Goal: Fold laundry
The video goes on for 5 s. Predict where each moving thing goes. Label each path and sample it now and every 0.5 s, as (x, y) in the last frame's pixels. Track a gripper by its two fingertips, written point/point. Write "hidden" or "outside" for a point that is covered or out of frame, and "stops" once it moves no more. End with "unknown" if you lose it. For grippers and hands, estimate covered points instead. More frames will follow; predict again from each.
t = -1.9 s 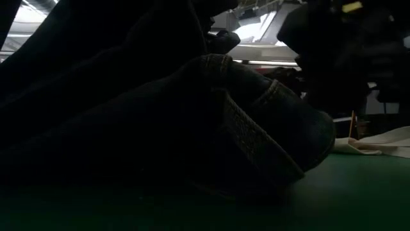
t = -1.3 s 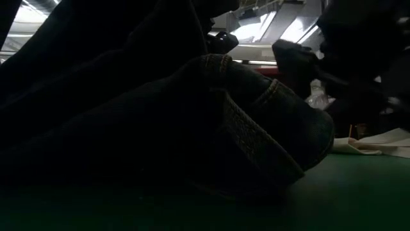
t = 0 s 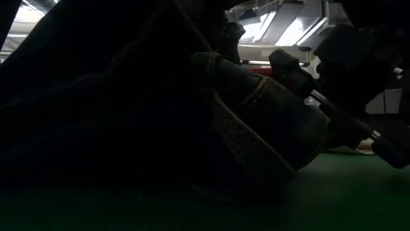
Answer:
dark blue jeans with tag: (141, 112) (123, 101) (109, 92) (97, 86) (95, 83) (101, 83) (104, 83) (103, 83) (99, 83) (91, 83) (87, 79)
left gripper: (179, 35)/(189, 32) (166, 24)/(175, 21) outside outside outside outside outside outside outside outside outside
right gripper: (279, 132)/(307, 148) (247, 95)/(262, 104) (217, 64)/(225, 70) (188, 37)/(195, 42) (181, 27)/(187, 32) (190, 34)/(197, 40) (195, 39)/(201, 44) (190, 41)/(196, 46) (178, 36)/(185, 41) (168, 22)/(179, 33) (201, 76)/(216, 88)

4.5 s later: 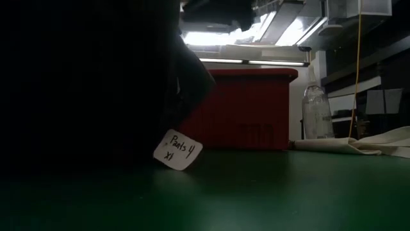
dark blue jeans with tag: (91, 83) (87, 79) (85, 78) (83, 78) (84, 77) (88, 77) (95, 80) (113, 93) (119, 93) stops
right gripper: (168, 22)/(179, 33) (201, 76)/(216, 88) (190, 97)/(199, 112) (168, 99)/(174, 114) (157, 78)/(161, 87) (161, 42)/(166, 47) (168, 34)/(173, 39) (176, 57)/(181, 61) (186, 62)/(191, 67) (205, 83)/(210, 89) (206, 110)/(212, 115)

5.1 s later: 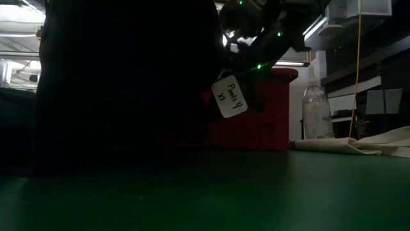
dark blue jeans with tag: (119, 91) (121, 92) (124, 93) (125, 93) (125, 93) (125, 93) (127, 93) (208, 160) (208, 151) stops
right gripper: (206, 116)/(213, 121) (218, 110)/(228, 117) (229, 105)/(244, 113) (231, 107)/(246, 116) (226, 116)/(239, 122) (221, 123)/(229, 128) (234, 132)/(242, 135) (291, 128)/(299, 130) (305, 131)/(313, 131) (309, 123)/(324, 123) (293, 114)/(308, 115)

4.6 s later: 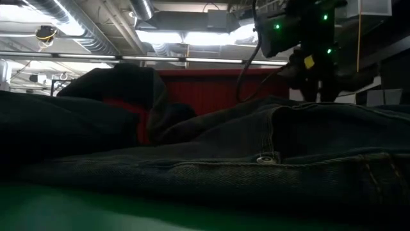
dark blue jeans with tag: (208, 149) (208, 149) (209, 149) (211, 147) (211, 146) (211, 146) (211, 146) (212, 146) (213, 146) (214, 145) (212, 141)
right gripper: (309, 121)/(327, 121) (289, 112)/(304, 113) (272, 114)/(284, 115) (281, 138)/(289, 140) (283, 142)/(291, 144) (283, 142)/(291, 144) (283, 142)/(291, 144) (283, 142)/(291, 144) (283, 142)/(291, 144) (283, 142)/(291, 144) (281, 131)/(289, 133)

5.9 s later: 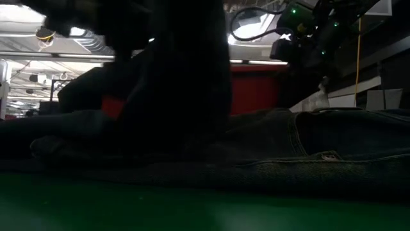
dark blue jeans with tag: (208, 132) (226, 129) (244, 132) (247, 135) (247, 135) (247, 135) (247, 135) (247, 135) (247, 135) (247, 135) (241, 138)
left gripper: (123, 68)/(131, 65) (210, 45)/(217, 42) (229, 67)/(237, 65) (225, 74)/(237, 68) (211, 64)/(237, 51) (197, 54)/(237, 34) (190, 50)/(236, 27) (188, 52)/(231, 29) (170, 52)/(202, 37) (159, 80)/(174, 76) (146, 105)/(157, 100)
right gripper: (277, 107)/(285, 109) (275, 106)/(284, 108) (275, 100)/(283, 103) (271, 85)/(282, 89) (266, 67)/(282, 69) (260, 49)/(282, 50) (264, 67)/(285, 74) (264, 87)/(285, 93) (256, 36)/(279, 37) (264, 32)/(291, 36) (306, 81)/(327, 81)

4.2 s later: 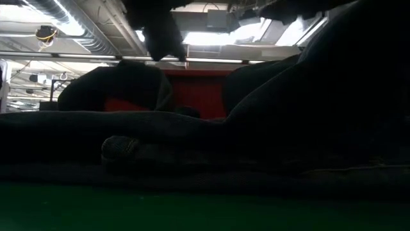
dark blue jeans with tag: (247, 135) (247, 135) (237, 140) (234, 144) (234, 145) (234, 153) (234, 161) (238, 166) (245, 170) (252, 174) (253, 175)
dark grey-blue garment: (127, 94) (127, 94) (127, 94) (127, 94) (127, 94) (128, 94) (130, 94) (132, 94) (134, 94) stops
left gripper: (156, 61)/(183, 61) (160, 93)/(168, 87) (136, 112)/(149, 109) (140, 112)/(152, 108) (138, 92)/(149, 86) (100, 129)/(113, 122) (48, 165)/(67, 157) (56, 141)/(79, 133) (100, 96)/(124, 87) (145, 51)/(170, 41) (157, 42)/(182, 37)
right gripper: (258, 14)/(282, 22) (269, 44)/(298, 45) (330, 106)/(346, 106) (327, 106)/(343, 106) (354, 95)/(373, 95) (380, 117)/(397, 118) (395, 137)/(407, 139) (381, 120)/(392, 123) (350, 91)/(362, 93) (318, 62)/(333, 63) (308, 96)/(324, 96)

